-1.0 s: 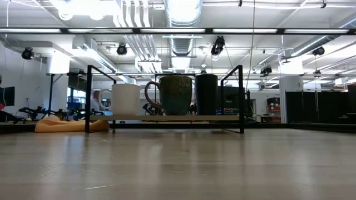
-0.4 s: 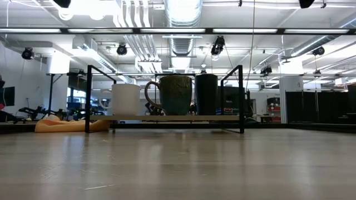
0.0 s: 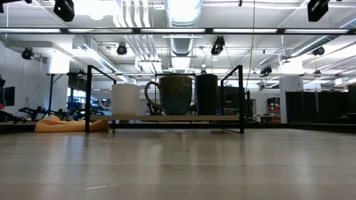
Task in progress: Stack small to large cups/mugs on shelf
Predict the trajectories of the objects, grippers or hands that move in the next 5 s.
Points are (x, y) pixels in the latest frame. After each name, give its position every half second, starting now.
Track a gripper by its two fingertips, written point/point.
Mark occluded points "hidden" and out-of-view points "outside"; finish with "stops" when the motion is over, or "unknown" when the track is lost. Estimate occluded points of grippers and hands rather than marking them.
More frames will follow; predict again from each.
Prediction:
robot's left gripper: outside outside (80, 11)/(80, 11) (85, 22)/(85, 22) (87, 29)/(87, 29) (86, 40)/(86, 40) (87, 42)/(87, 42) (87, 46)/(87, 46) (88, 53)/(88, 53) stops
robot's right gripper: outside outside (292, 17)/(292, 17) (282, 32)/(282, 32) (280, 37)/(280, 37) (280, 47)/(280, 47) stops

